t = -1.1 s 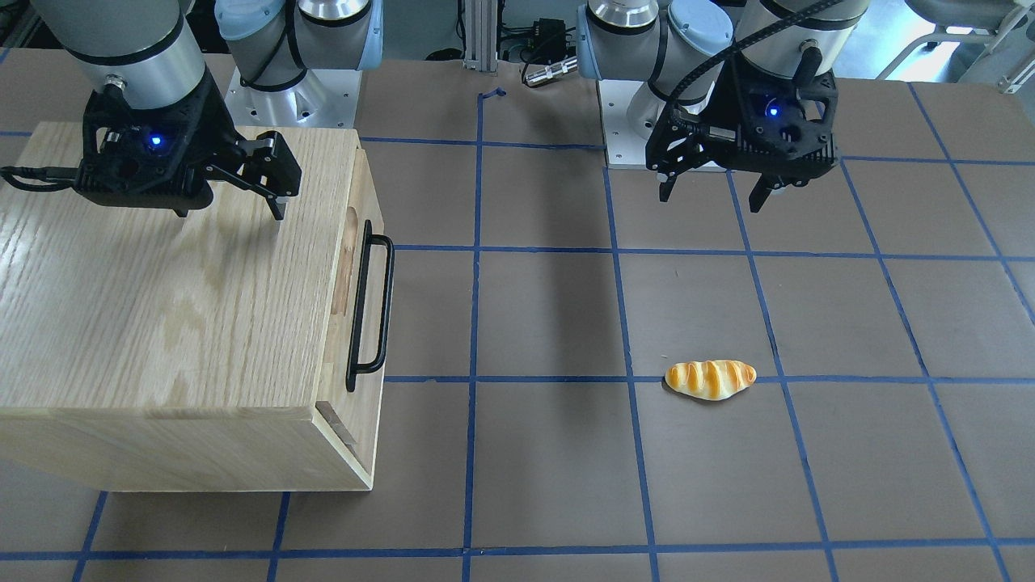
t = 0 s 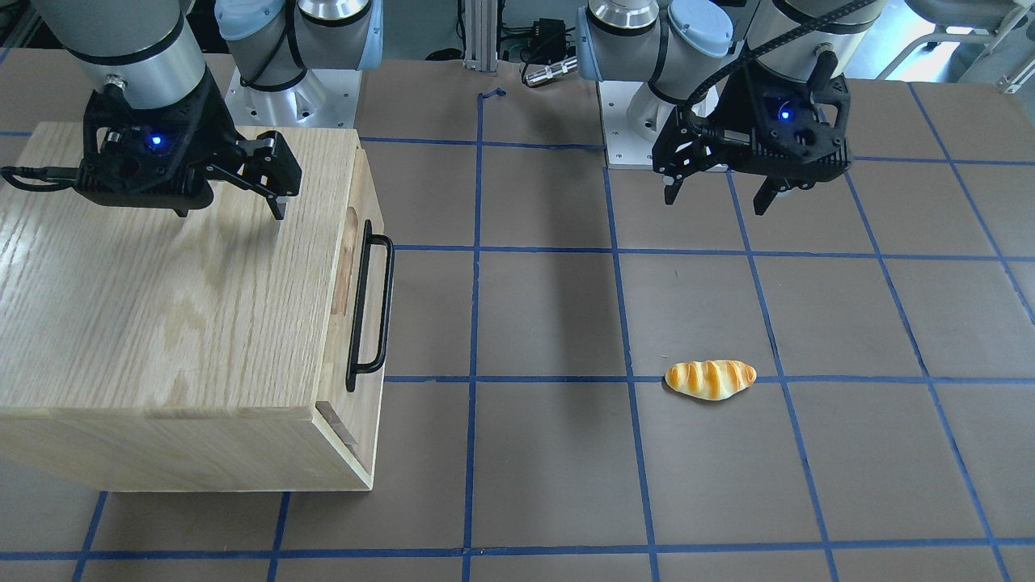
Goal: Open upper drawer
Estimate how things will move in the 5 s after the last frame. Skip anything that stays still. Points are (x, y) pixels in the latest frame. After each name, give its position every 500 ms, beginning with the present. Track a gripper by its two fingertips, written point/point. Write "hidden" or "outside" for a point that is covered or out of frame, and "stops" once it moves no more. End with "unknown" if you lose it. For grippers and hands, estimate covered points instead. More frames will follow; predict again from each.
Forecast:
wooden upper drawer with black handle: (201, 297) (201, 297) (201, 297) (201, 297) (201, 297) (201, 297) (201, 297) (201, 297) (203, 297) (208, 297) (222, 297)
robot's left gripper: (752, 209)/(671, 201) (751, 207)/(669, 198) (736, 222)/(656, 215) (614, 279)/(546, 268) (508, 308)/(439, 299) (472, 310)/(403, 302) (456, 308)/(387, 300) (448, 307)/(380, 299) (447, 309)/(378, 301) (452, 309)/(384, 299) (473, 313)/(403, 303)

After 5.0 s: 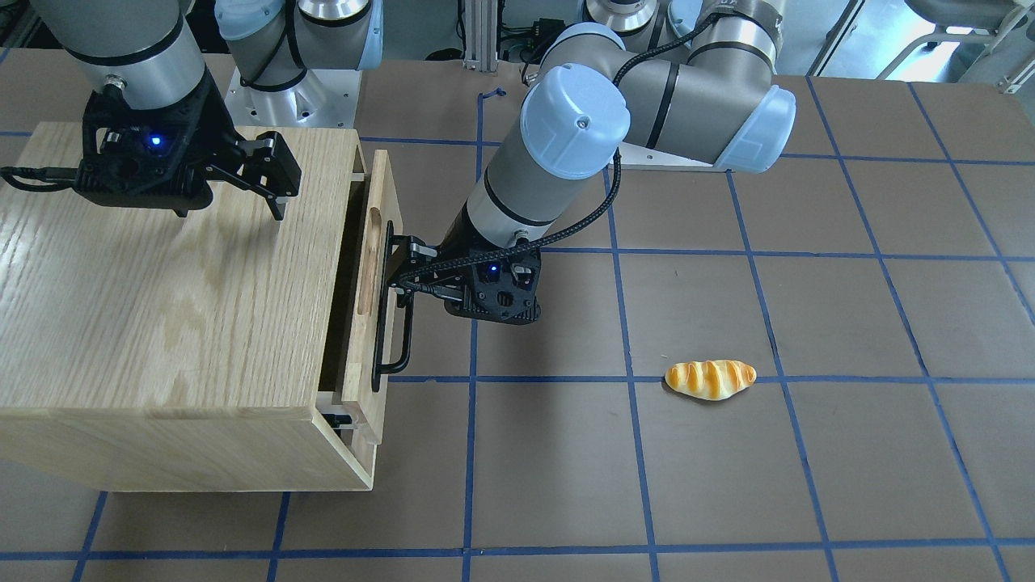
wooden upper drawer with black handle: (223, 297) (240, 297) (257, 297) (277, 297) (297, 297) (316, 297) (334, 297) (346, 297) stops
robot's left gripper: (473, 313)/(403, 303) (484, 315)/(414, 305) (504, 316)/(436, 306) (524, 305)/(456, 294) (542, 303)/(474, 292) (565, 303)/(498, 293) (577, 302)/(511, 292) (594, 299)/(528, 291) (610, 294)/(545, 285) (638, 288)/(572, 280) (735, 248)/(660, 245)

